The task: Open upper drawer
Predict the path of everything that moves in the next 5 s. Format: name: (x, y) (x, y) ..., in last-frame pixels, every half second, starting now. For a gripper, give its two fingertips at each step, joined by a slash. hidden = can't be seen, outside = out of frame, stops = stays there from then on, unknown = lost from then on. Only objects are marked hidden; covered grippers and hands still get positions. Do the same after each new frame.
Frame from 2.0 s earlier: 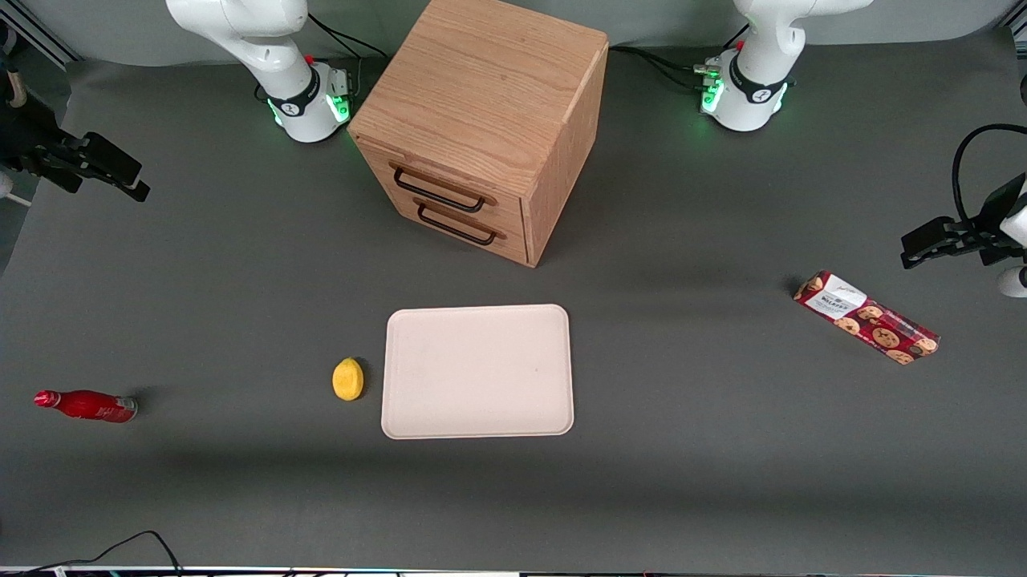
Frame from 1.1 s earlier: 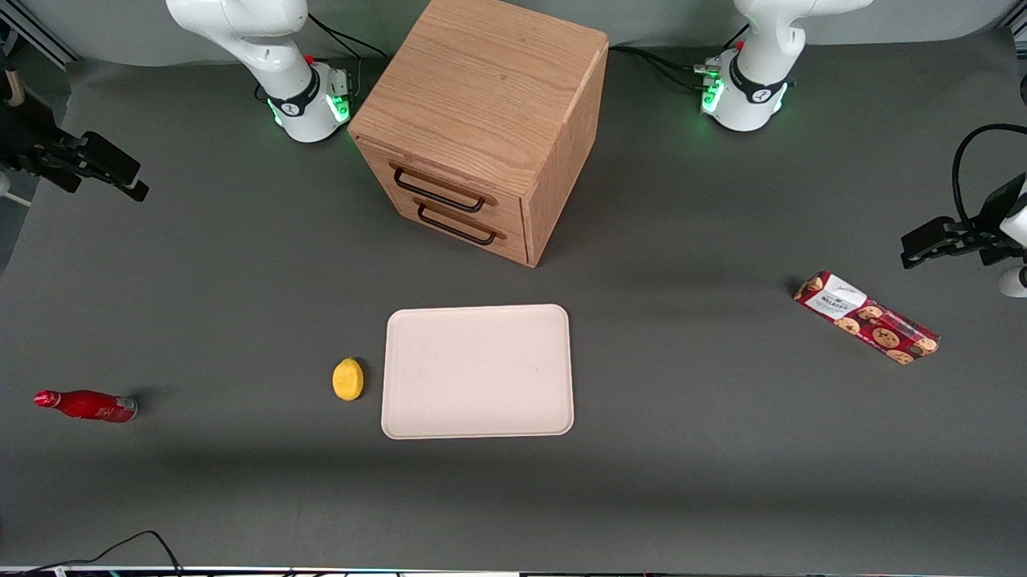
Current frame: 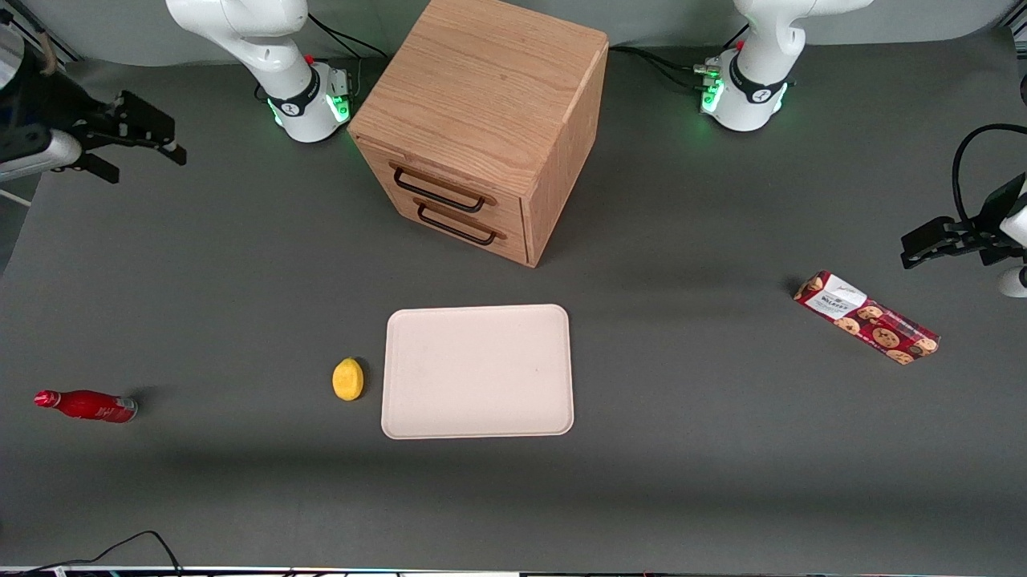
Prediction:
gripper: (120, 177)/(182, 162) (221, 162)/(280, 130) (293, 165)/(343, 127) (350, 213)/(392, 175) (376, 217)/(413, 178) (388, 233)/(422, 190) (400, 236)/(428, 191) (404, 240)/(432, 196) (408, 240)/(435, 198) (412, 232)/(439, 190) (412, 230)/(438, 188)

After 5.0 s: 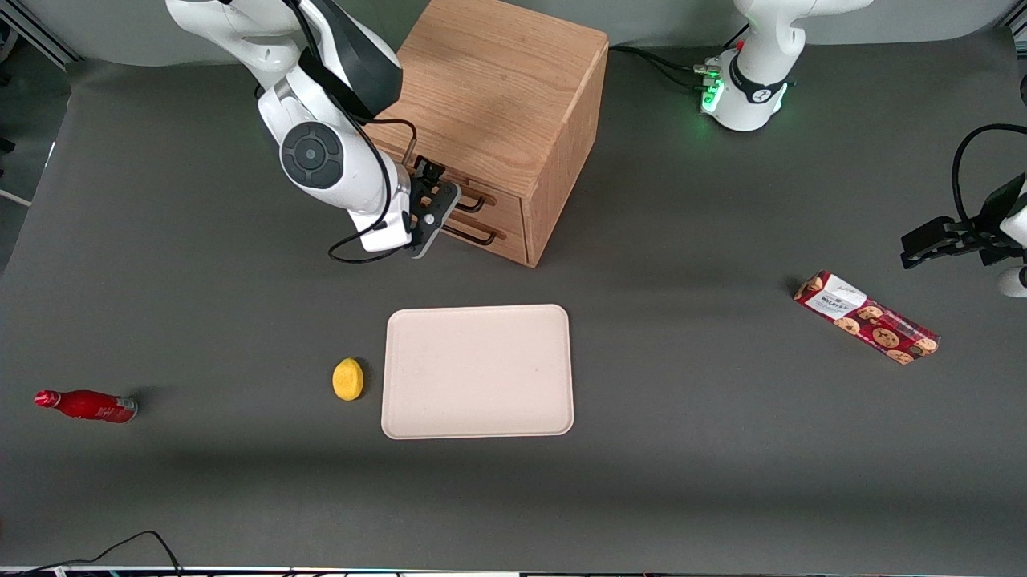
upper wooden drawer with black handle: (470, 131) (470, 131) (468, 136) (463, 146) (457, 157) (452, 167) (447, 178) (441, 189) (435, 201) (428, 214) (421, 228)
gripper: (412, 230)/(438, 188) (410, 234)/(437, 193) (408, 238)/(435, 198) (398, 250)/(426, 211) (390, 262)/(419, 224) (383, 274)/(413, 235) (377, 287)/(408, 249) (369, 300)/(401, 261) (359, 313)/(392, 275) (344, 328)/(377, 290) (339, 344)/(372, 305)

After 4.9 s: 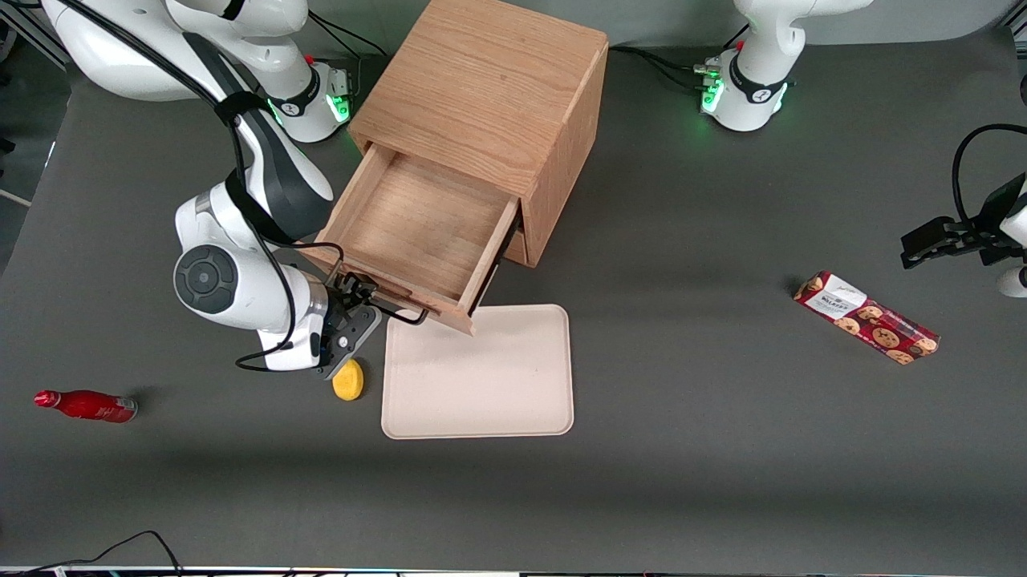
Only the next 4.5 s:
upper wooden drawer with black handle: (422, 226) (417, 237) (413, 243) stops
gripper: (339, 342)/(372, 303) (344, 359)/(377, 320) (337, 371)/(371, 331) (331, 373)/(364, 333) (331, 373)/(364, 333) (313, 363)/(348, 322) (270, 325)/(319, 288) (190, 175)/(261, 166) (141, 120)/(206, 125) (102, 121)/(166, 127)

